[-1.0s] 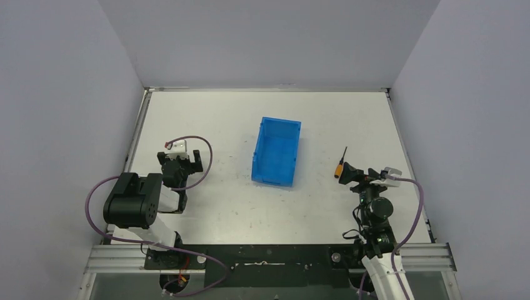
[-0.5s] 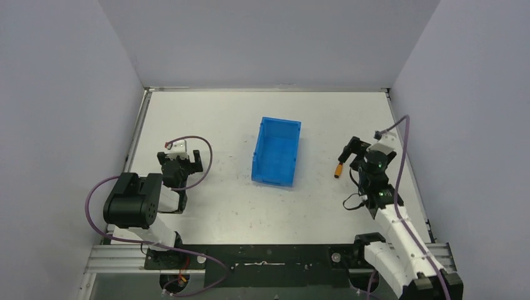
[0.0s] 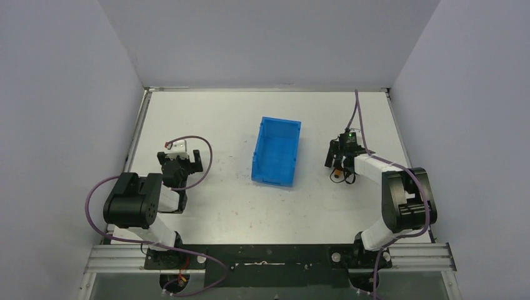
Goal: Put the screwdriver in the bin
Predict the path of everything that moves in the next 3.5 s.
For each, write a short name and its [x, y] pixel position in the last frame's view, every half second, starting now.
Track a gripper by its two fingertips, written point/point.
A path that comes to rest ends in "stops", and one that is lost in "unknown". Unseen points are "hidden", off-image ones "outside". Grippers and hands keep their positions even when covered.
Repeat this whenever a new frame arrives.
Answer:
orange-handled screwdriver: [340, 163] [341, 158] [302, 116] [285, 137] [277, 158] stops
right black gripper: [329, 164]/[353, 167] [338, 160]/[345, 162] [299, 132]/[306, 133] [282, 148]/[289, 148] [274, 161]/[283, 162] [283, 139]/[313, 140] [314, 147]/[350, 151] [340, 169]/[374, 175]

